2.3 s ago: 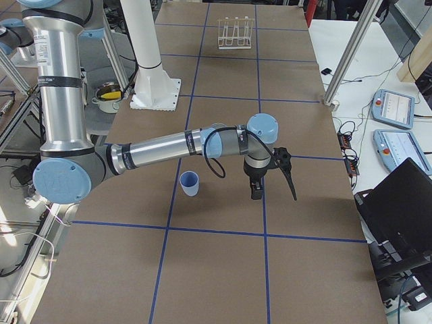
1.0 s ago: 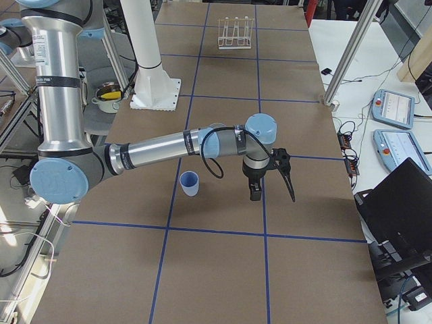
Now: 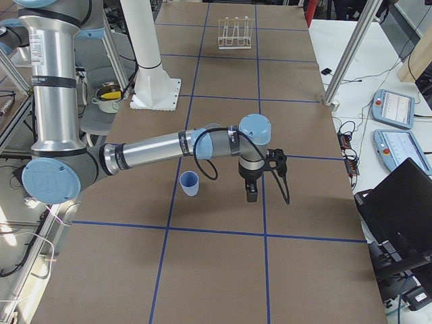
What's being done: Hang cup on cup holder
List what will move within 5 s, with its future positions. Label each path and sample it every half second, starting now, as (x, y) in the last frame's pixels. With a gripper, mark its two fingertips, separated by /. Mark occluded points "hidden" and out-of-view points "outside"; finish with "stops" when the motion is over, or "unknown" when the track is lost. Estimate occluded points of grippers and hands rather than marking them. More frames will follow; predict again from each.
robot's left gripper: outside outside outside outside outside outside outside outside outside outside outside/(250, 4)
robot's right gripper: (247, 177)/(250, 199) (240, 173)/(244, 193) (220, 163)/(224, 182) (199, 170)/(201, 190) (193, 175)/(197, 193) (191, 177)/(194, 196) (189, 180)/(192, 198) (189, 186)/(190, 194) (194, 178)/(194, 179) (219, 148)/(220, 149) (249, 111)/(250, 112)

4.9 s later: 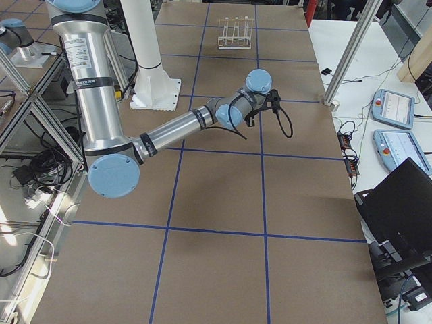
light blue cup: hidden hidden hidden hidden hidden hidden (232, 42) (230, 40) (228, 38) (226, 37) (224, 37)
robot's left gripper: outside/(249, 2) (255, 13)/(254, 15) (253, 26)/(253, 24) (249, 35)/(251, 31) (242, 45)/(246, 39) (240, 45)/(245, 36) (239, 44)/(245, 31) (232, 42)/(239, 28) (225, 41)/(233, 27) (220, 42)/(228, 27) (219, 41)/(227, 26)
robot's right gripper: (246, 117)/(247, 118) (252, 91)/(252, 92) (245, 83)/(245, 84) (239, 77)/(239, 78) (239, 71)/(239, 72) (238, 62)/(238, 63) (230, 52)/(229, 53) (226, 46)/(226, 47) (225, 45)/(224, 46) (221, 46)/(220, 47) (219, 46)/(219, 47)

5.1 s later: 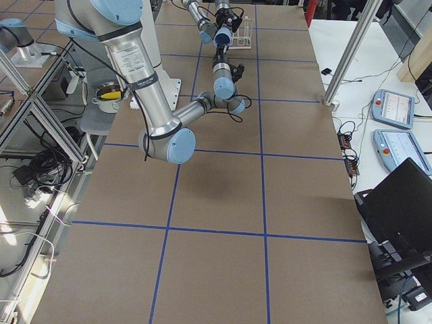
light blue cup: (223, 37) (221, 37) (220, 37) (219, 36) (218, 35) (225, 32) (243, 24) (261, 16) (274, 9) (276, 6) (271, 7)
robot's left gripper: (219, 41)/(227, 26) (218, 41)/(226, 26) (216, 42)/(224, 27) (215, 41)/(223, 27) (215, 40)/(222, 29) (217, 35)/(224, 24) (239, 25)/(244, 13) (261, 14)/(265, 4) (271, 8)/(274, 3) (275, 3)/(276, 2) (269, 0)/(269, 3)
robot's right gripper: (219, 46)/(218, 46) (216, 45)/(215, 46) (215, 45)/(215, 46) (215, 45)/(215, 46) (218, 40)/(213, 50) (223, 45)/(216, 60) (231, 64)/(230, 81) (252, 92)/(254, 111) (265, 123)/(271, 142) (277, 150)/(286, 169) (277, 171)/(288, 190)

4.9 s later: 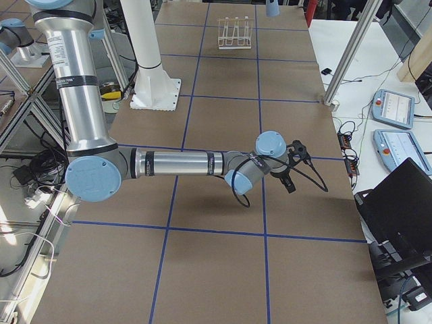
light blue cup: (272, 6) (263, 11) (255, 15) (248, 20) (247, 23) (245, 26) (244, 29) (244, 32) (244, 35) stops
robot's left gripper: (271, 1)/(271, 4) (259, 1)/(259, 6) (253, 9)/(252, 15) (249, 14)/(248, 20) (247, 17)/(246, 23) (246, 20)/(245, 26) (246, 21)/(245, 27) (246, 22)/(245, 29) (246, 21)/(244, 29) (247, 17)/(245, 24) (253, 4)/(249, 12)
robot's right gripper: (278, 169)/(289, 187) (271, 175)/(281, 195) (264, 164)/(274, 184) (263, 161)/(272, 181) (263, 160)/(272, 179) (263, 159)/(272, 179) (262, 158)/(272, 178) (262, 157)/(271, 177) (262, 157)/(271, 176) (264, 155)/(273, 174) (266, 156)/(275, 176)

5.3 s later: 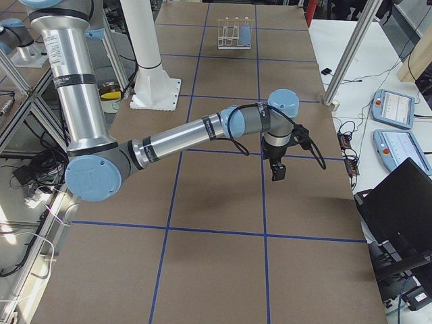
robot's left gripper: outside/(251, 1) outside outside outside outside outside/(245, 0) outside outside stops
robot's right gripper: (265, 160)/(274, 179) (252, 172)/(258, 192) (247, 177)/(253, 198) (248, 176)/(254, 197) (249, 175)/(255, 195) (248, 172)/(254, 192) (247, 174)/(252, 195) stops

